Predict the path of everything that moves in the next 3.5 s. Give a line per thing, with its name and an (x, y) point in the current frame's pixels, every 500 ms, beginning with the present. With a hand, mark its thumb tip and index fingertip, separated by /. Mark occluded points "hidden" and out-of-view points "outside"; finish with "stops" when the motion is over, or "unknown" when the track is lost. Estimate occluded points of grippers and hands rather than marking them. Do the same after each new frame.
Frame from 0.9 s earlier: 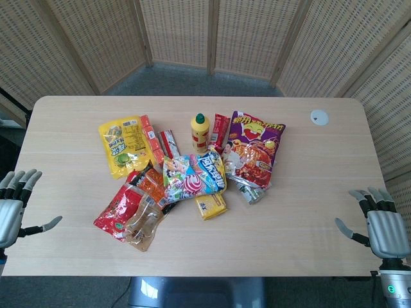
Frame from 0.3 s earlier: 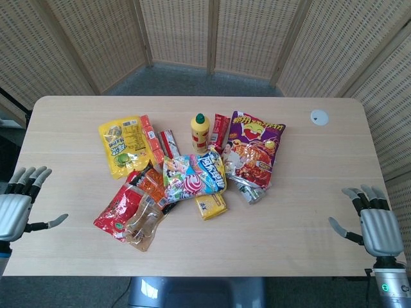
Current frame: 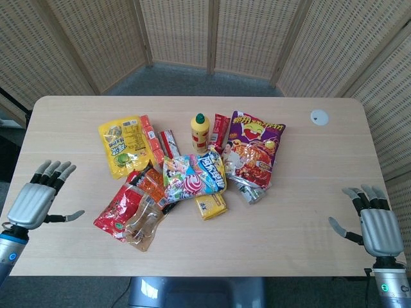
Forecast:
orange and black snack packet: (155, 188) (155, 188) (155, 188) (155, 189) (154, 189) (148, 182) (133, 156) (118, 131)
blue lollipop candy bag: (194, 176) (194, 176) (194, 176) (194, 177) (192, 178) (192, 177) (188, 179) (180, 189)
left robot hand: (84, 211)/(76, 166) (125, 203)/(128, 161) (146, 201)/(148, 161) (151, 203)/(155, 164) (153, 202)/(158, 169) (147, 194)/(150, 166) (129, 166)/(128, 137) (110, 141)/(108, 110)
right robot hand: (329, 218)/(343, 189) (340, 220)/(354, 192) (346, 221)/(362, 193) (349, 221)/(365, 193) (352, 221)/(368, 193) (350, 220)/(366, 192) (344, 219)/(359, 191) (342, 219)/(356, 191)

